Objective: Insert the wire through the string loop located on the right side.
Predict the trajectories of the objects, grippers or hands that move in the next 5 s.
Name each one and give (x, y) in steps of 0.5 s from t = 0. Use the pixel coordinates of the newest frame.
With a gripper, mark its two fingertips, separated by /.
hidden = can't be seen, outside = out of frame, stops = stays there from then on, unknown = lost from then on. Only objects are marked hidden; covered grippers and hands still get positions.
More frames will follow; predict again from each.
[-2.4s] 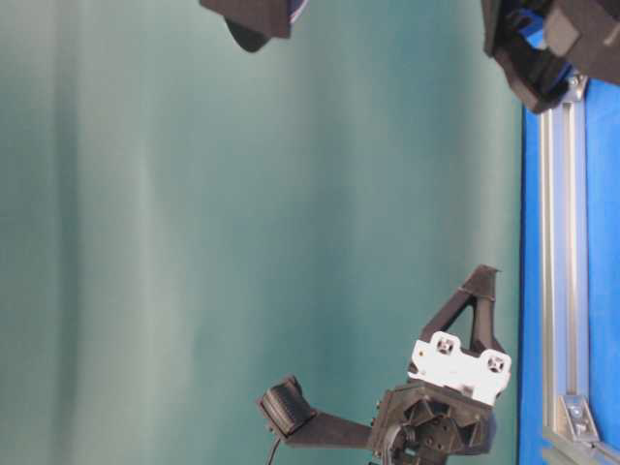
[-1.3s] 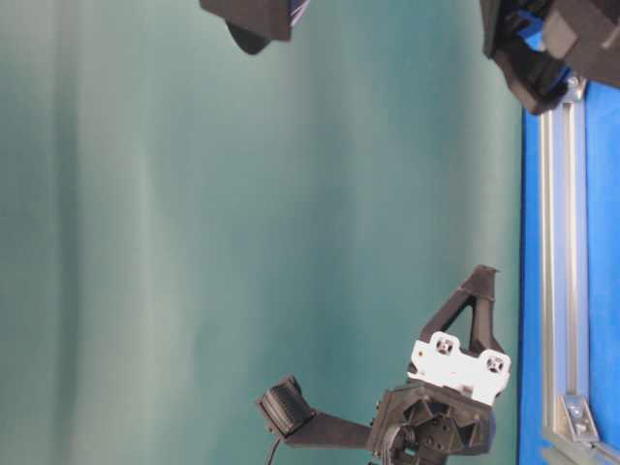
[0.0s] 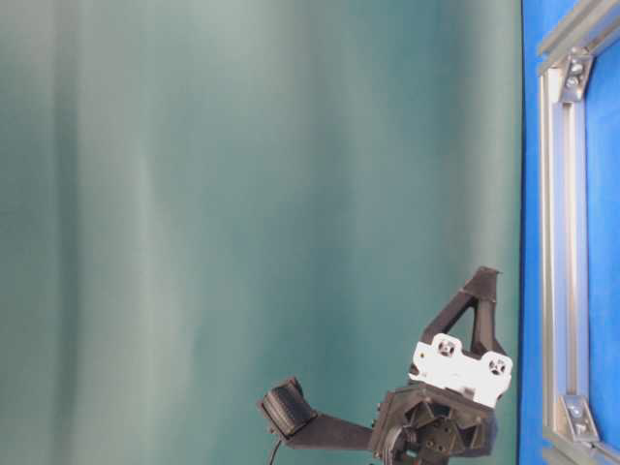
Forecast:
left gripper: (491, 269)/(488, 268) (491, 269)/(488, 268) (491, 269)/(488, 268) (491, 269)/(488, 268) (491, 269)/(488, 268) (491, 269)/(488, 268) (491, 269)/(488, 268) (491, 269)/(488, 268) (491, 269)/(488, 268) (491, 269)/(488, 268) (532, 264)/(526, 262)

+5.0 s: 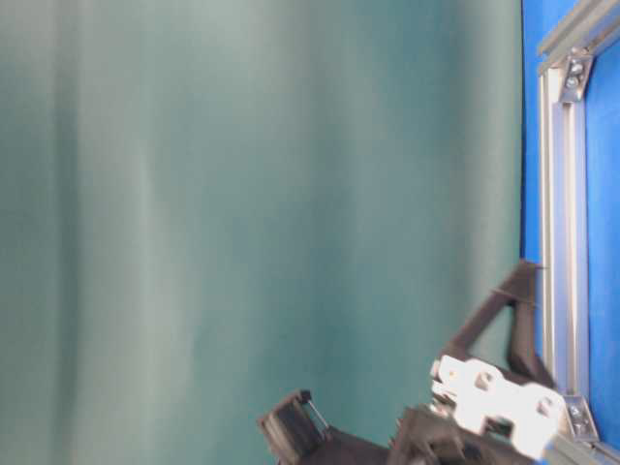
left gripper: (533, 264)/(527, 262) outside outside (556, 49)/(543, 46) (583, 15)/(570, 11) outside outside outside outside outside outside

